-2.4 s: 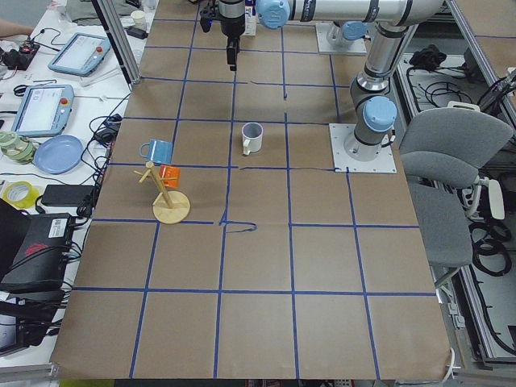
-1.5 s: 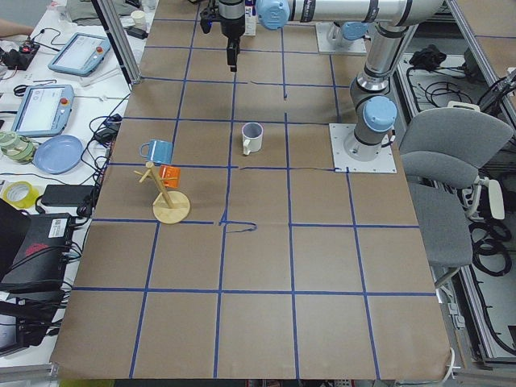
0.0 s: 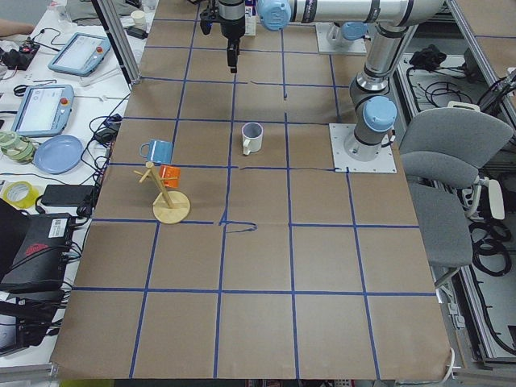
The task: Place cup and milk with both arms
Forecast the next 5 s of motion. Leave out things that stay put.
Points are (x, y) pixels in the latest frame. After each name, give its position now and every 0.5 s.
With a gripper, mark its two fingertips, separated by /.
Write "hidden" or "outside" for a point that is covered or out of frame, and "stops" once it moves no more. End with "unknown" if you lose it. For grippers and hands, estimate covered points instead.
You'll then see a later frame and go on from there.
white mug: (252, 138) (252, 138) (252, 138) (252, 138) (252, 138) (252, 138) (250, 138) (246, 138) (233, 126) (219, 103) (215, 81)
black robot gripper: (233, 73)/(232, 66) (241, 100)/(240, 92) (248, 126)/(247, 118) (254, 138)/(252, 130) (257, 144)/(255, 135) (258, 148)/(256, 138) (257, 148)/(255, 138) (252, 143)/(250, 135) (240, 129)/(238, 121) (226, 104)/(225, 97) (221, 83)/(220, 76)

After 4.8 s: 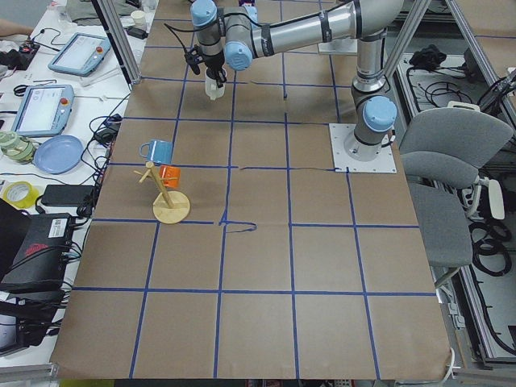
white mug: (214, 85) (215, 74) (216, 69) (216, 73) stops
blue and white milk carton: (248, 15) hidden hidden hidden hidden hidden hidden (214, 48) stops
black robot gripper: (221, 86)/(220, 79) (221, 77)/(221, 70) (222, 72)/(221, 65) (221, 76)/(220, 69) (221, 81)/(220, 72) (222, 81)/(221, 72) (222, 81)/(221, 72) (223, 80)/(223, 72) (233, 77)/(233, 69) (242, 74)/(241, 67) (244, 74)/(243, 67)

